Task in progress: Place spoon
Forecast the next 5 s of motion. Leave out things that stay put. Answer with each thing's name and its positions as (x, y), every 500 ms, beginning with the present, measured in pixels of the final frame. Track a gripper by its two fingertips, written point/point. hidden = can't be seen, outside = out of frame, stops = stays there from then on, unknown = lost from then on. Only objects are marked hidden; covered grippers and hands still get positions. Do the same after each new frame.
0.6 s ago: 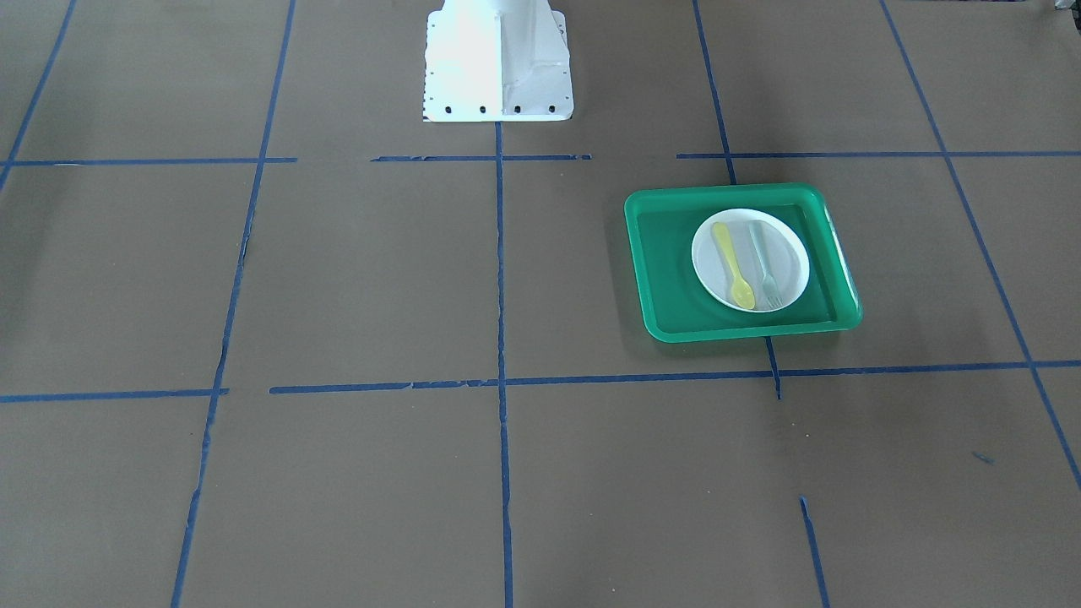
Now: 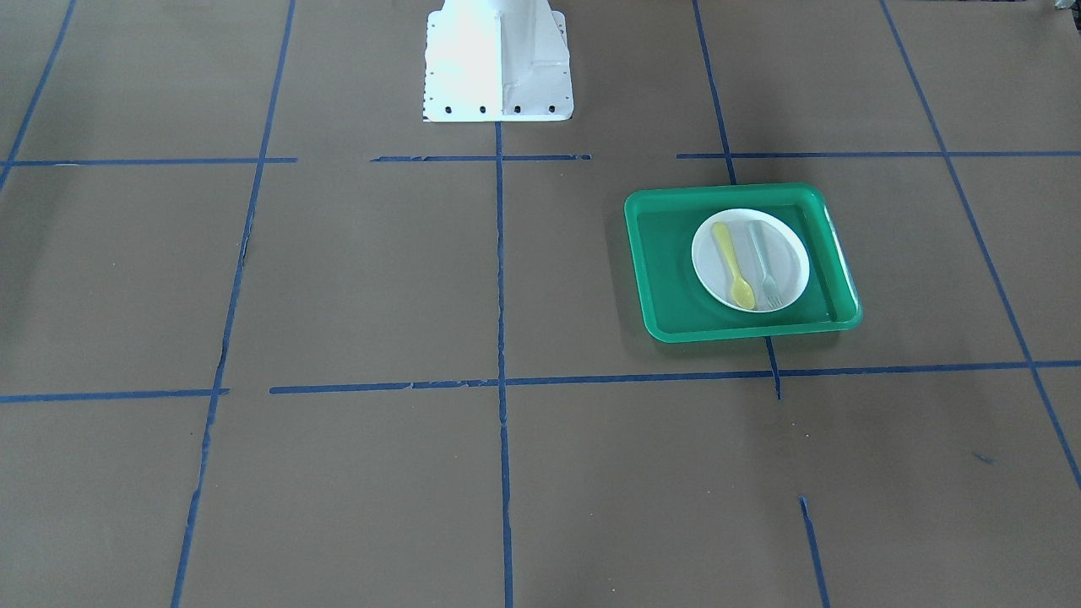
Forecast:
yellow plastic spoon: (735, 267) (735, 267) (735, 267) (735, 267) (735, 267) (735, 267) (735, 267) (728, 266) (715, 264) (692, 264) (666, 268)
robot's left gripper: outside outside (980, 241)/(915, 231) (799, 270)/(745, 266) (748, 270)/(710, 269) (737, 268)/(709, 269) (736, 269)/(714, 270) (734, 270)/(720, 271) (729, 265)/(719, 265) (683, 265)/(674, 266) (674, 266)/(651, 269)

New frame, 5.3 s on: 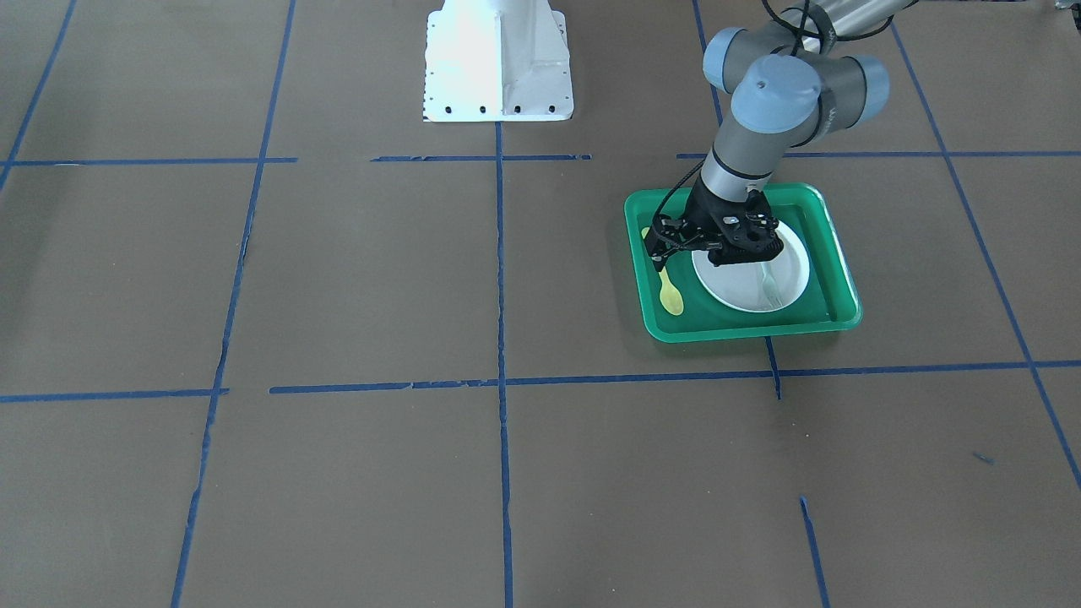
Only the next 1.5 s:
robot's left gripper: (713, 270)/(663, 272) (912, 278)/(844, 271) outside outside

